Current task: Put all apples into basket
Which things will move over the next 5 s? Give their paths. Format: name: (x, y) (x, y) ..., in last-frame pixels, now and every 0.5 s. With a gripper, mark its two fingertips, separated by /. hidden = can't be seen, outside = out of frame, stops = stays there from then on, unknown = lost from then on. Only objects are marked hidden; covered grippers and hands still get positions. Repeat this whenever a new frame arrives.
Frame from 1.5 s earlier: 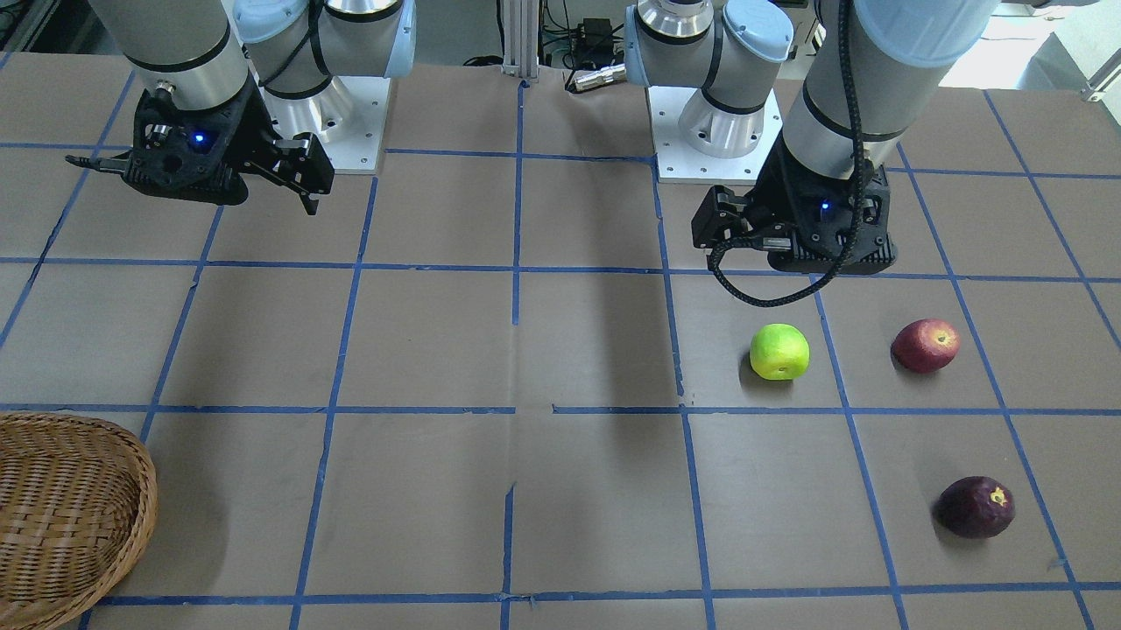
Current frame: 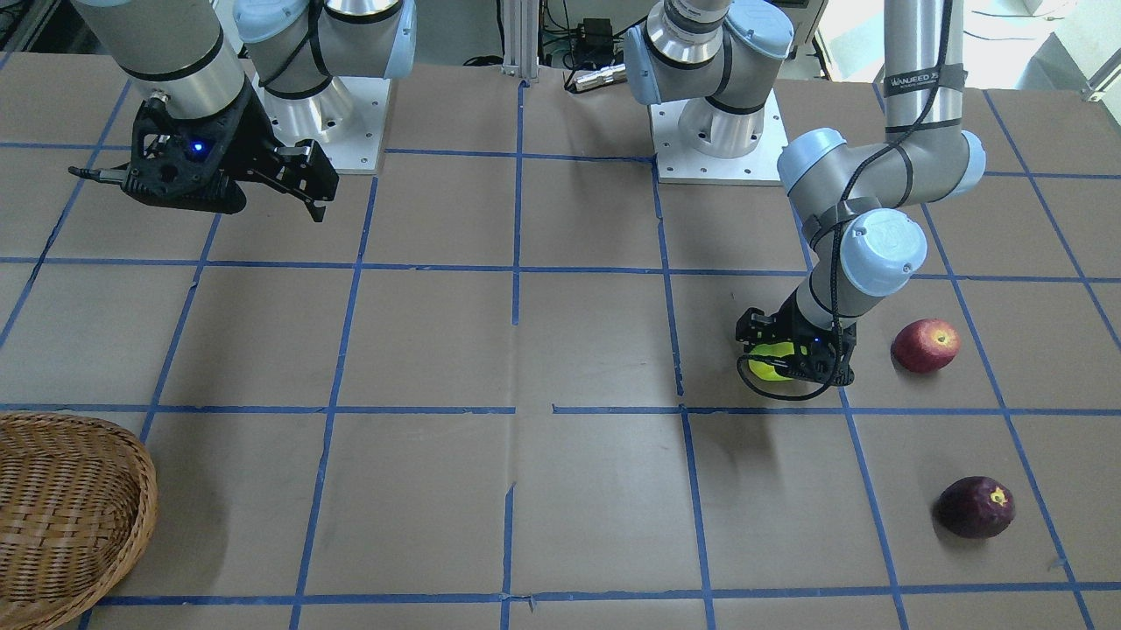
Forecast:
green apple: (774, 355) (735, 366) (656, 382) (530, 405) (520, 409) stops
robot's left gripper: (803, 356)/(746, 346) (773, 363)/(722, 362) (626, 369)/(575, 379) (541, 391)/(492, 405) (608, 384)/(548, 397) (783, 377)/(716, 380) (921, 364)/(852, 356) (983, 360)/(919, 346) (953, 361)/(896, 345) (942, 362)/(896, 349) (931, 369)/(880, 365)
robot's right gripper: (318, 216)/(237, 208) (310, 232)/(230, 222) (304, 246)/(223, 235) (309, 278)/(229, 269) (315, 289)/(237, 281) (379, 309)/(302, 310) (494, 333)/(424, 350) (537, 349)/(476, 378) (535, 376)/(477, 408) (536, 388)/(479, 419) (540, 390)/(485, 421)

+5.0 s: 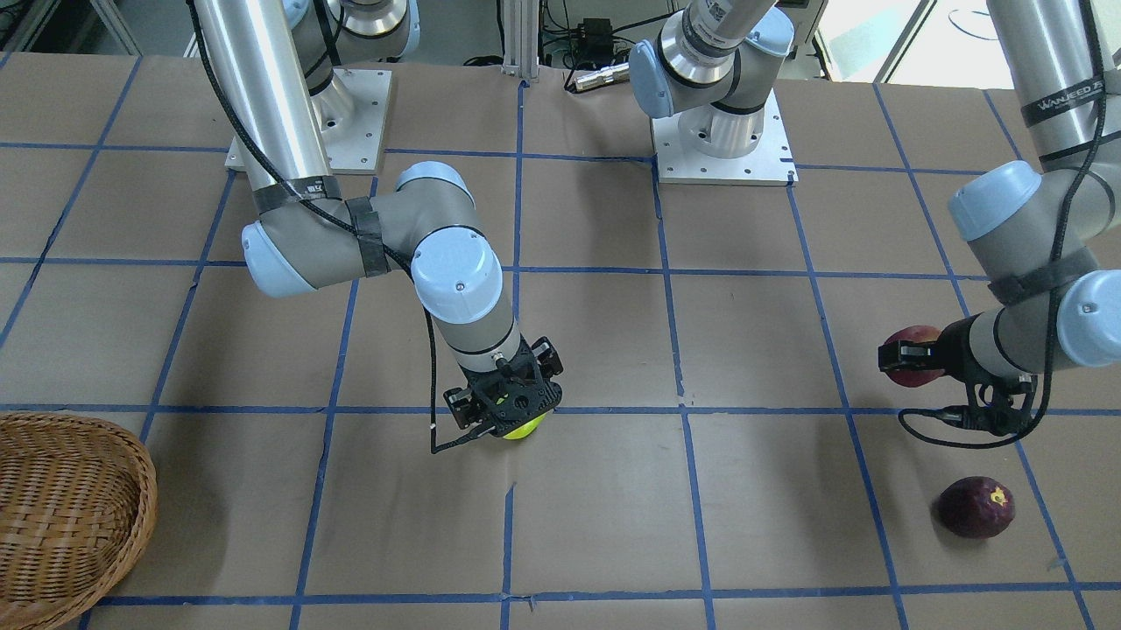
green apple: (517, 411) (400, 401) (284, 390) hidden hidden hidden hidden hidden hidden hidden hidden
red apple: (913, 355) (779, 370) (646, 385) (556, 395) (515, 401) stops
dark purple apple: (974, 508) (974, 508) (974, 508) (974, 508) (974, 508) (974, 508) (974, 508) (974, 508) (974, 508) (961, 490) (920, 464)
robot's left gripper: (931, 369)/(880, 365) (828, 369)/(776, 376) (638, 392)/(589, 409) (547, 389)/(496, 407) (586, 394)/(525, 412) (771, 399)/(703, 408) (963, 435)/(893, 438) (1038, 512)/(962, 502) (1017, 518)/(949, 505) (997, 511)/(944, 499) (941, 469)/(891, 462)
robot's right gripper: (540, 390)/(485, 421) (514, 386)/(463, 412) (313, 370)/(244, 389) (56, 407)/outside outside outside outside outside (3, 443)/outside (239, 401)/(150, 420) (448, 379)/(371, 377)

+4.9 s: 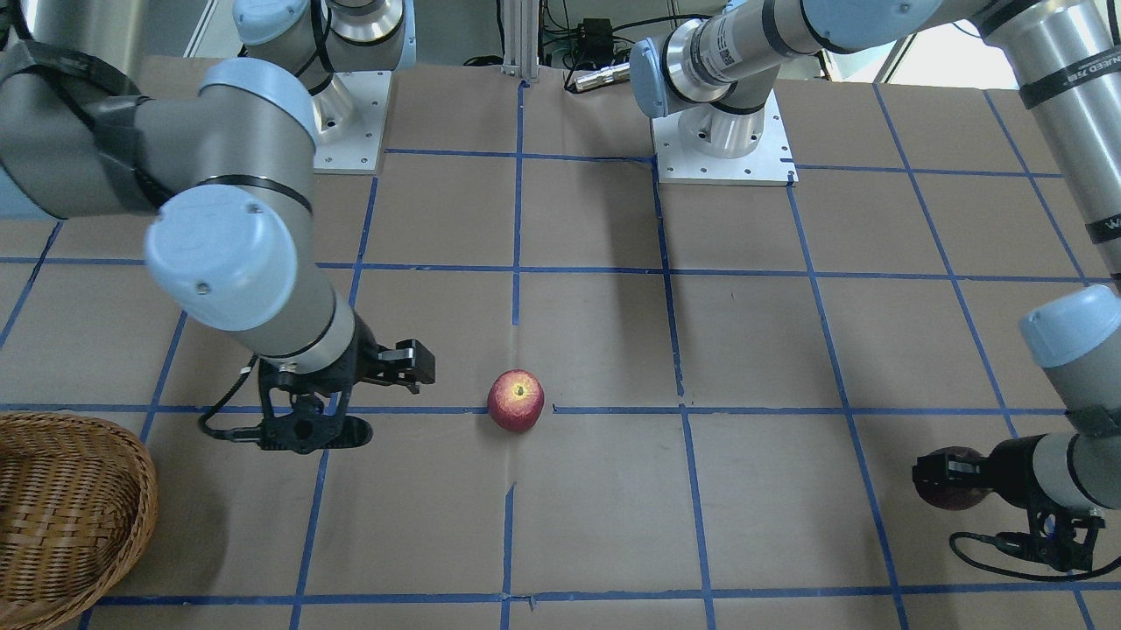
red apple: (515, 401) (515, 403) (515, 404) (511, 405) (507, 406) (291, 401) (119, 437) (1, 485) (10, 491) (19, 498) (23, 500)
dark purple apple: (951, 478) (844, 432) (740, 389) (698, 394) (657, 400) (565, 405) (536, 404) stops
robot's left gripper: (969, 485)/(918, 476) (855, 421)/(808, 419) (755, 390)/(708, 396) (695, 398)/(647, 405) (664, 396)/(617, 406) (586, 403)/(539, 417) (554, 390)/(495, 407) (551, 356)/(484, 366) (633, 300)/(557, 301) (743, 298)/(663, 288) (769, 281)/(688, 272)
robot's right gripper: (405, 383)/(326, 387) (522, 386)/(454, 375) (541, 391)/(479, 377) (542, 400)/(483, 387) (524, 398)/(473, 389) (342, 395)/(285, 384) (91, 434)/(18, 430) (3, 485)/outside (20, 495)/outside (33, 487)/outside (75, 452)/outside

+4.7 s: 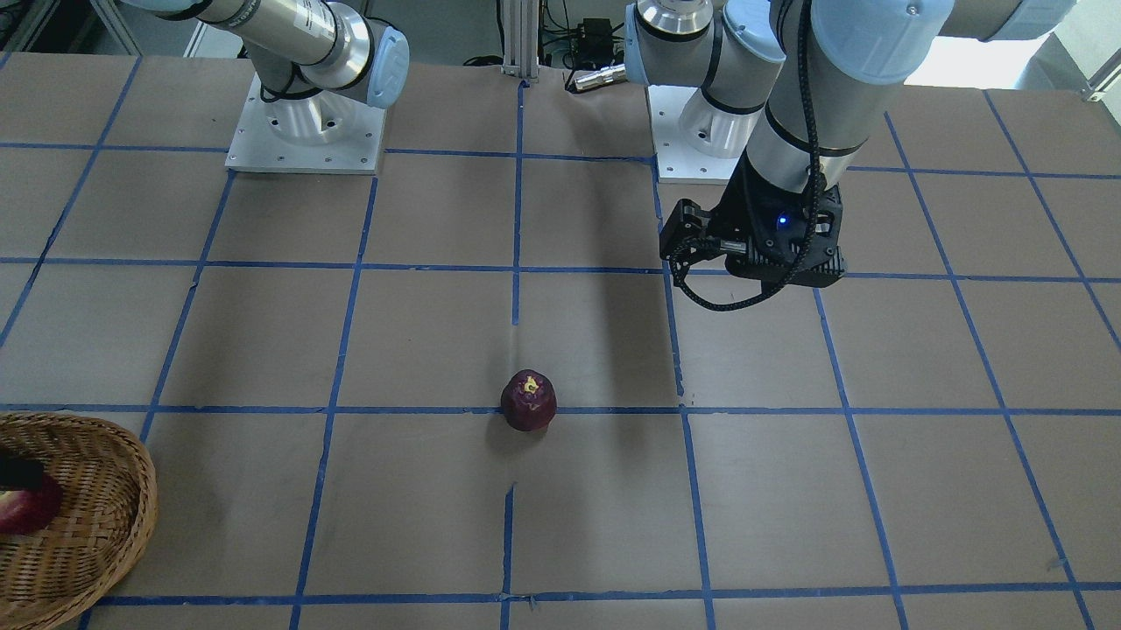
dark purple apple: (529, 401) (529, 401) (529, 401) (529, 401) (529, 403) (530, 408) (468, 415) (329, 425) (190, 434) (95, 451) (66, 480)
robot's left gripper: (760, 290)/(680, 280) (770, 279)/(689, 270) (772, 278)/(690, 269) (773, 278)/(692, 269) (774, 279)/(693, 271) (774, 282)/(693, 273) (772, 286)/(692, 277) (767, 291)/(686, 281) (769, 279)/(688, 270) (772, 269)/(690, 261) (777, 281)/(694, 273)
robot's right gripper: (34, 477)/outside (152, 434)/(65, 442) (372, 395)/(294, 404) (499, 378)/(429, 369) (558, 386)/(494, 371) (566, 412)/(504, 397) (557, 408)/(500, 393) (524, 408)/(473, 393) (285, 424)/(224, 407) (90, 474)/(18, 466) (75, 496)/(5, 490)

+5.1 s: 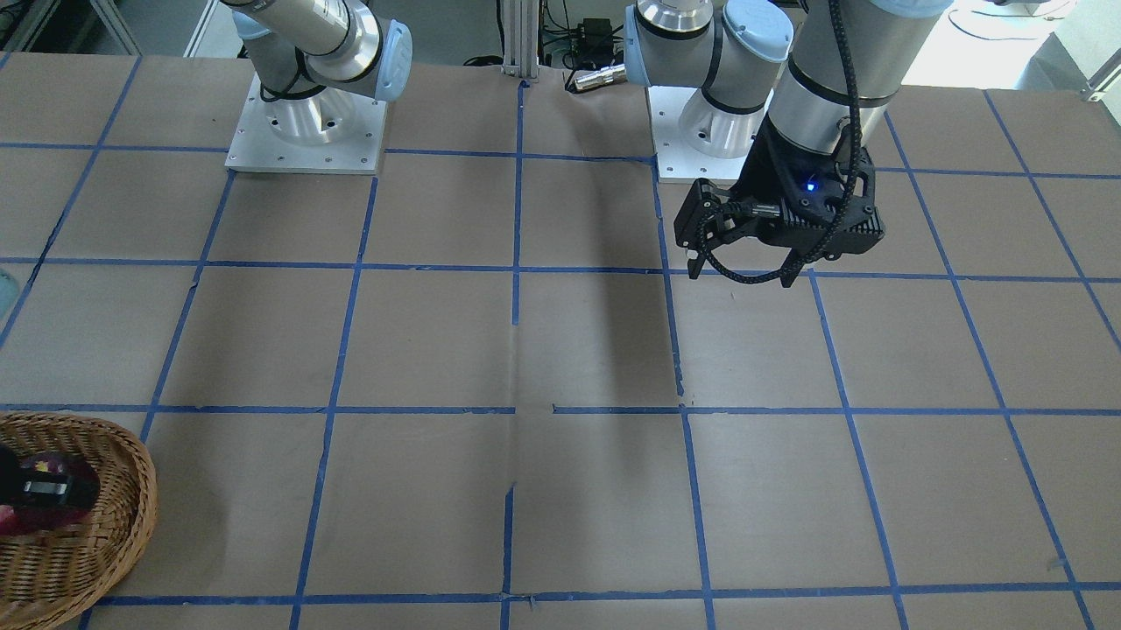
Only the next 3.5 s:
dark purple apple: (58, 488) (56, 513) (49, 537) (40, 561) (35, 576) stops
robot's right gripper: (82, 497)/(14, 491) (92, 492)/(14, 485) (96, 382)/(6, 376) (221, 246)/(128, 238) (279, 224)/(191, 218) (300, 209)/(218, 203) (306, 200)/(225, 194) (313, 199)/(231, 193)

